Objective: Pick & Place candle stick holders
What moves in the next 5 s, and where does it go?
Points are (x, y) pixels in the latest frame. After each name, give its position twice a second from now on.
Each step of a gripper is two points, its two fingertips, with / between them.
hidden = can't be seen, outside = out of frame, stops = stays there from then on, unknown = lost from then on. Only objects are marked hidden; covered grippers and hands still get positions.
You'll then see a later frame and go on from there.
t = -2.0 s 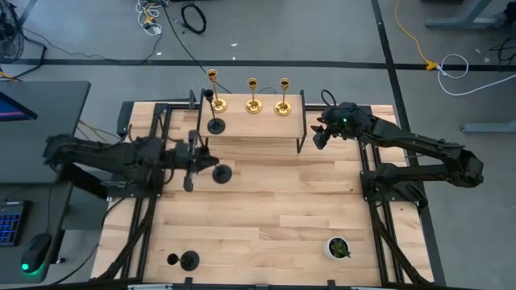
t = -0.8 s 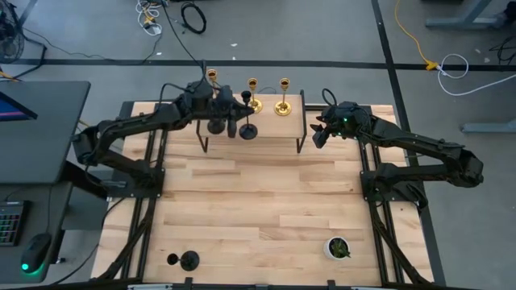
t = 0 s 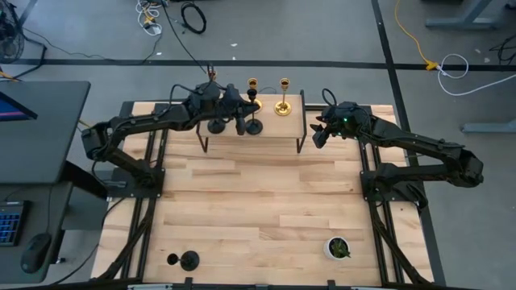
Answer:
robot's left gripper: (259, 107)/(259, 108) (258, 105)/(258, 105) (259, 104)/(259, 104) (258, 104)/(258, 105) (259, 106)/(260, 107) (257, 103)/(261, 108) (251, 104)/(257, 113) (245, 122)/(249, 132) (211, 185)/(205, 195) (189, 228)/(180, 238) (176, 244)/(166, 255)

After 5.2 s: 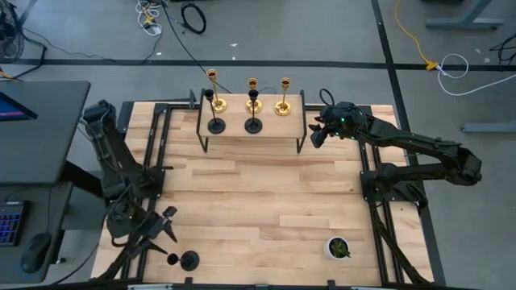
black candlestick holder: (184, 260) (184, 260) (184, 260) (184, 261) (180, 263) (180, 263) (182, 261) (186, 259) (198, 242) (218, 215) (224, 197)
robot's left gripper: (176, 244)/(167, 254) (180, 246)/(170, 256) (185, 249)/(176, 259) (187, 250)/(178, 260) (185, 252)/(175, 262) (178, 258)/(168, 266) (180, 265)/(172, 271) (188, 267)/(184, 270) (201, 250)/(201, 250) (221, 210)/(221, 210) (230, 194)/(230, 194)
robot's right gripper: (309, 126)/(315, 119) (309, 129)/(315, 123) (302, 138)/(306, 130) (304, 135)/(308, 127) (305, 139)/(310, 131) (306, 138)/(310, 131) (306, 139)/(310, 131) (306, 139)/(310, 131) (305, 138)/(310, 131) (301, 150)/(302, 143) (292, 175)/(288, 165)

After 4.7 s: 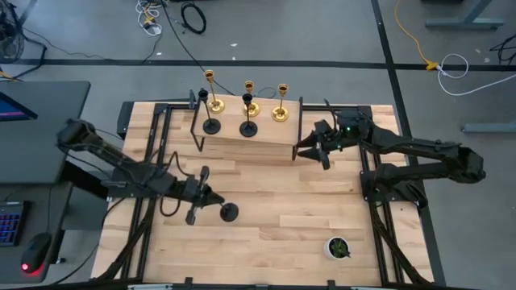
black candlestick holder: (223, 206) (225, 190) (229, 183) (233, 179) (231, 179) (229, 180) (230, 179) (238, 166) (254, 141) (273, 124) (278, 118)
robot's left gripper: (225, 202)/(225, 202) (232, 186)/(232, 186) (237, 172)/(237, 172) (241, 173)/(241, 173) (241, 172)/(241, 173) (242, 174)/(242, 174) (242, 173)/(241, 176) (225, 168)/(224, 174) (216, 175)/(215, 180) (212, 170)/(212, 175) (212, 170)/(212, 175)
robot's right gripper: (297, 154)/(296, 146) (281, 180)/(278, 169) (245, 184)/(245, 172) (232, 182)/(233, 171) (232, 178)/(232, 173) (227, 179)/(227, 178) (228, 178)/(228, 178) (234, 170)/(234, 170) (251, 140)/(251, 140) (277, 121)/(277, 121) (278, 118)/(278, 118)

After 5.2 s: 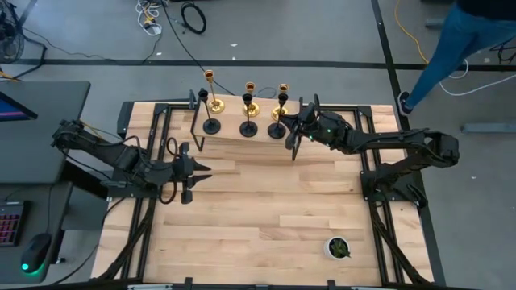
robot's left gripper: (212, 170)/(212, 175) (212, 170)/(212, 175) (211, 170)/(212, 175) (211, 170)/(212, 175) (211, 170)/(212, 175) (211, 170)/(212, 175) (208, 157)/(209, 162) (205, 150)/(207, 153) (206, 154)/(206, 155) stops
robot's right gripper: (279, 116)/(279, 116) (279, 117)/(279, 117) (281, 118)/(281, 118) (280, 118)/(280, 118) (280, 120)/(280, 120) (279, 120)/(282, 116) (295, 124)/(298, 118) (313, 139)/(315, 133) (318, 145)/(320, 139) (316, 151)/(317, 146) (324, 150)/(324, 144)

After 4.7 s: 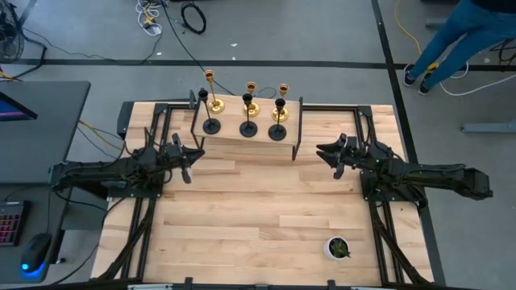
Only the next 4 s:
robot's left gripper: (205, 151)/(205, 152) (201, 159)/(201, 161) (199, 163)/(199, 164) (199, 159)/(199, 160) (199, 154)/(199, 155) (198, 148)/(198, 149) (199, 152)/(199, 153) stops
robot's right gripper: (316, 151)/(316, 146) (336, 150)/(335, 144) (349, 155)/(345, 148) (335, 156)/(335, 149) (323, 164)/(324, 158) stops

